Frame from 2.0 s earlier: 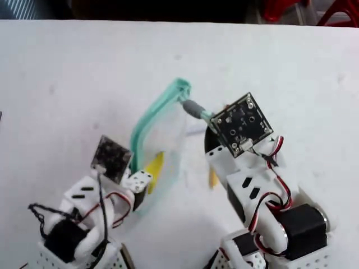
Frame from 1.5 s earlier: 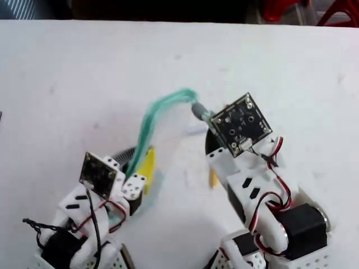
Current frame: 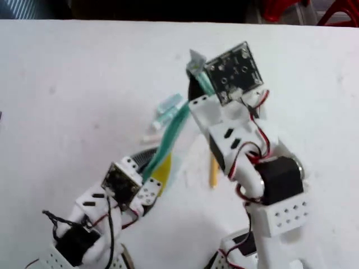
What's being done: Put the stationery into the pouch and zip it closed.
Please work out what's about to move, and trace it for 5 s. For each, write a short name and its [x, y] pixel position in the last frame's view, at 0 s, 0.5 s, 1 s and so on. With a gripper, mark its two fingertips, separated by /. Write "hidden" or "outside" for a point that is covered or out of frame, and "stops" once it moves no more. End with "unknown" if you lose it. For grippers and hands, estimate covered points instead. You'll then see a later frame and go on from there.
clear pouch with teal zipper: [173, 141] [167, 144] [161, 147] [156, 136] [161, 123] [164, 123] [163, 125] [161, 129] [159, 131] [159, 131] [159, 134]
left gripper: [171, 152]/[165, 147] [165, 151]/[160, 147] [159, 150]/[154, 147] [151, 139]/[145, 138] [157, 130]/[151, 130] [158, 131]/[151, 131] [157, 132]/[151, 131] [156, 131]/[150, 131] [155, 131]/[149, 131] [155, 131]/[149, 131] [162, 138]/[146, 135]
right gripper: [189, 69]/[194, 67] [180, 87]/[185, 84] [171, 105]/[175, 102] [198, 108]/[203, 106] [202, 140]/[213, 129] [202, 178]/[243, 129] [167, 113]/[211, 80] [179, 96]/[216, 72] [172, 95]/[193, 79] [171, 93]/[180, 86] [168, 103]/[174, 100]

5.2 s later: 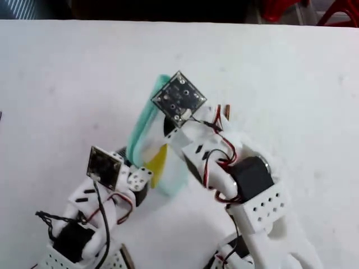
clear pouch with teal zipper: [159, 136] [161, 134] [164, 133] [167, 134] [173, 117] [175, 106] [166, 122] [161, 131] [164, 133] stops
left gripper: [167, 143]/[144, 138] [164, 143]/[147, 139] [161, 143]/[150, 140] [160, 144]/[153, 141] [159, 144]/[151, 141] [159, 143]/[152, 140] [157, 143]/[150, 141] [157, 141]/[150, 140] [164, 140]/[151, 138] [163, 140]/[151, 138] [159, 139]/[152, 138]
right gripper: [167, 110]/[172, 107] [159, 129]/[163, 125] [152, 147]/[155, 144] [145, 171]/[148, 167] [136, 202]/[139, 198] [138, 208]/[141, 203] [168, 158]/[172, 153] [187, 123]/[192, 119] [189, 121]/[194, 117] [187, 124]/[192, 120] [169, 147]/[174, 143]

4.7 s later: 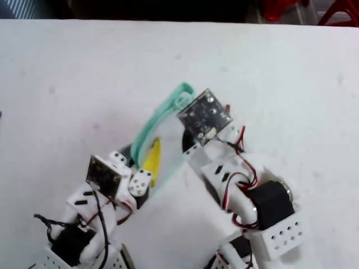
clear pouch with teal zipper: [165, 136] [165, 134] [165, 136] [164, 138] [164, 140] stops
left gripper: [159, 138]/[151, 138] [159, 140]/[152, 138] [160, 140]/[152, 139] [160, 140]/[153, 139] [160, 140]/[153, 139] [177, 155]/[155, 146] [183, 161]/[155, 149] [179, 159]/[155, 149] [172, 154]/[156, 147] [165, 149]/[156, 145] [167, 150]/[156, 145]
right gripper: [186, 124]/[191, 121] [158, 161]/[162, 157] [165, 141]/[169, 138] [171, 121]/[176, 118] [177, 100]/[182, 98] [170, 113]/[176, 110] [162, 132]/[178, 103] [159, 137]/[179, 99] [162, 128]/[176, 105] [165, 120]/[173, 111] [168, 112]/[174, 109]

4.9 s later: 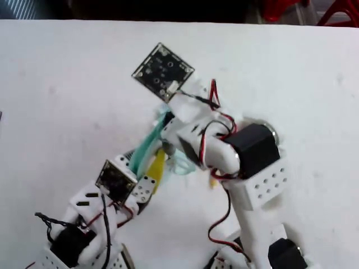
clear pouch with teal zipper: [163, 143] [166, 141] [169, 146] [169, 147] [170, 147] [169, 144] [168, 141] [169, 140] [169, 140] [165, 138] [168, 142]
left gripper: [163, 148]/[156, 145] [182, 160]/[156, 147] [184, 164]/[165, 143] [185, 165]/[165, 145] [183, 166]/[164, 152] [166, 154]/[159, 150] [163, 151]/[156, 148] [163, 149]/[156, 147] [163, 149]/[156, 146] [159, 149]/[153, 146] [174, 153]/[151, 148]
right gripper: [167, 113]/[173, 110] [172, 108]/[178, 105] [174, 142]/[195, 100] [172, 142]/[192, 101] [173, 134]/[199, 95] [176, 122]/[206, 93] [168, 135]/[173, 132] [162, 154]/[167, 150] [165, 143]/[170, 140] [155, 142]/[160, 138] [174, 123]/[179, 120]

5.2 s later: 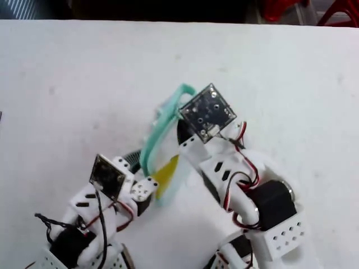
clear pouch with teal zipper: [169, 143] [168, 142] [167, 140] [167, 139] [169, 140] [165, 136] [148, 126] [119, 122] [126, 122] stops
left gripper: [179, 155]/[150, 148] [173, 148]/[156, 144] [167, 148]/[159, 145] [163, 150]/[157, 147] [167, 148]/[160, 145] [162, 146]/[155, 144] [147, 136]/[140, 135] [122, 132]/[115, 132] [127, 133]/[120, 133] [129, 132]/[122, 132] [130, 132]/[122, 132]
right gripper: [180, 117]/[185, 114] [182, 116]/[187, 112] [174, 125]/[179, 122] [150, 158]/[155, 154] [146, 175]/[149, 171] [160, 162]/[169, 153] [200, 145]/[236, 115] [221, 121]/[247, 113] [222, 118]/[240, 116] [220, 116]/[237, 117] [220, 116]/[236, 117]

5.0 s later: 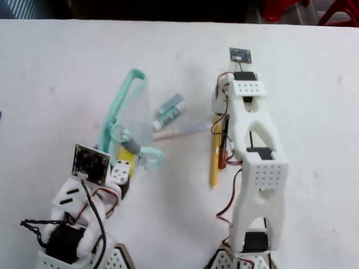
clear pouch with teal zipper: [128, 122] [128, 122] [128, 122] [128, 122] [128, 122] [128, 122] [142, 131] [155, 140] [166, 148] [165, 147] [161, 143]
brown and black pen: [225, 137] [227, 137] [227, 137] [228, 138] [228, 138] [229, 128] [217, 108] [204, 87] [193, 75] [190, 91] hidden
left gripper: [130, 132]/[122, 132] [130, 132]/[122, 132] [130, 132]/[122, 132] [130, 132]/[122, 132] [130, 132]/[122, 132] [130, 132]/[122, 132] [142, 142]/[134, 140] [154, 151]/[147, 148] [163, 159]/[156, 155] [162, 158]/[156, 154] [158, 155]/[152, 151]
right gripper: [220, 116]/[236, 117] [227, 115]/[235, 115] [229, 114]/[235, 115] [229, 115]/[234, 116] [229, 115]/[234, 116] [231, 103]/[236, 104] [215, 78]/[223, 77] [200, 53]/[210, 51] [187, 39]/[198, 36] [183, 65]/[199, 59] [175, 77]/[213, 57]

